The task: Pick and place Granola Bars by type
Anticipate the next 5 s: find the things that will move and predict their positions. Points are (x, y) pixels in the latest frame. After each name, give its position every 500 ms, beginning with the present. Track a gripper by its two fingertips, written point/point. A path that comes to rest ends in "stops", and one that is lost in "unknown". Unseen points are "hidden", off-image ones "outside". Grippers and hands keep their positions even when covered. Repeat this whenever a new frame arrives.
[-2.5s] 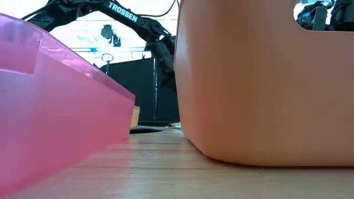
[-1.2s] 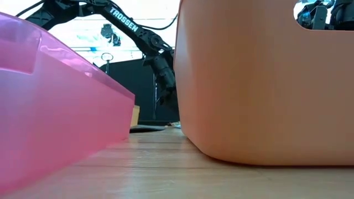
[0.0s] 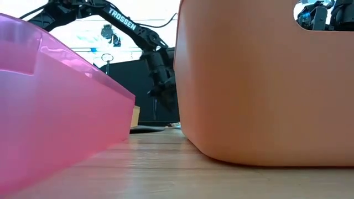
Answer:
left gripper: (173, 112)/(170, 112) (175, 109)/(173, 110) (181, 98)/(179, 99) (174, 64)/(173, 66) (151, 52)/(150, 54) (140, 49)/(140, 51) (139, 55)/(139, 57) stops
right gripper: (288, 42)/(289, 45) (288, 42)/(289, 45) (288, 42)/(289, 45) (285, 41)/(287, 44) (265, 49)/(267, 52) (235, 72)/(238, 75) (219, 98)/(222, 100) (211, 115)/(216, 116) (209, 121)/(215, 121) (208, 122)/(213, 123) (206, 123)/(212, 123)

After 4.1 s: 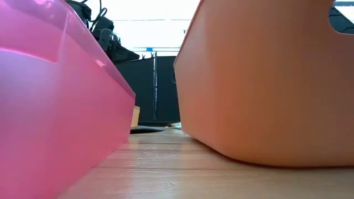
blue-wrapped granola bar: hidden hidden hidden hidden hidden hidden (192, 117) (173, 96) (148, 78) (147, 71) (152, 61)
left gripper: (139, 56)/(139, 57) (139, 56)/(139, 57) (139, 56)/(139, 57) (139, 56)/(139, 57) (139, 56)/(139, 57) (139, 56)/(139, 57) (139, 56)/(139, 57) (140, 54)/(139, 56) (140, 50)/(140, 52) (139, 42)/(139, 45) (138, 40)/(137, 43)
right gripper: (209, 122)/(215, 122) (207, 122)/(213, 123) (206, 123)/(211, 124) (205, 124)/(210, 124) (203, 125)/(207, 125) (202, 126)/(205, 126) (199, 121)/(202, 122) (178, 96)/(181, 97) (153, 79)/(156, 81) (149, 74)/(152, 75) (152, 66)/(154, 68)

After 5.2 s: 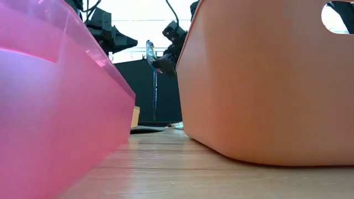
blue-wrapped granola bar: (153, 57) (154, 57) (154, 57) (152, 57) (147, 55) (141, 53) (138, 52) hidden hidden hidden hidden
left gripper: (138, 41)/(137, 44) (152, 39)/(148, 46) (154, 36)/(150, 44) (156, 42)/(155, 46) (150, 39)/(149, 43) (145, 36)/(144, 39) (132, 43)/(131, 46) (108, 64)/(107, 66) (117, 66)/(114, 71) (124, 65)/(119, 72) (127, 62)/(122, 70)
right gripper: (152, 63)/(154, 65) (152, 62)/(155, 65) (152, 63)/(155, 65) (155, 61)/(158, 64) (173, 61)/(176, 65) (191, 60)/(195, 66) (215, 59)/(218, 65) (245, 55)/(248, 62) (243, 58)/(246, 64) (229, 70)/(234, 75) (206, 95)/(212, 98)

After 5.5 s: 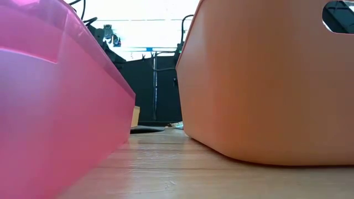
red-patterned granola bar: (181, 125) (181, 125) (191, 125) (168, 90) (152, 67) (149, 62) (150, 62) (150, 61) (150, 61) (140, 76) (133, 82)
left gripper: (127, 61)/(122, 69) (127, 60)/(122, 68) (127, 60)/(122, 68) (127, 59)/(122, 67) (129, 55)/(125, 63) (136, 49)/(133, 57) (147, 46)/(142, 56) (150, 45)/(145, 54) (151, 49)/(150, 51) (145, 62)/(144, 64) (124, 69)/(123, 71)
right gripper: (194, 118)/(202, 119) (193, 125)/(200, 126) (195, 125)/(198, 126) (171, 91)/(174, 93) (154, 70)/(157, 71) (149, 67)/(152, 69) (149, 66)/(152, 69) (149, 66)/(152, 69) (154, 72)/(158, 69) (193, 68)/(197, 71) (230, 61)/(233, 67)

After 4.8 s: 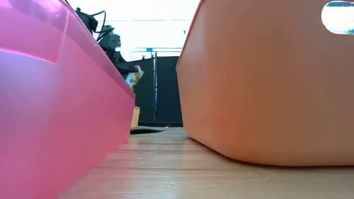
left gripper: (139, 70)/(138, 71) (102, 67)/(100, 70) (100, 64)/(96, 72) (98, 56)/(95, 66) (112, 43)/(112, 52) (106, 40)/(104, 48) (101, 39)/(98, 45) (99, 39)/(97, 45) (96, 33)/(97, 42) (78, 21)/(85, 33) outside
right gripper: (218, 64)/(222, 69) (246, 57)/(249, 63) (247, 57)/(250, 63) (248, 56)/(251, 62) (261, 51)/(263, 57) (271, 47)/(274, 53) (279, 44)/(282, 50) (284, 43)/(287, 49) stops

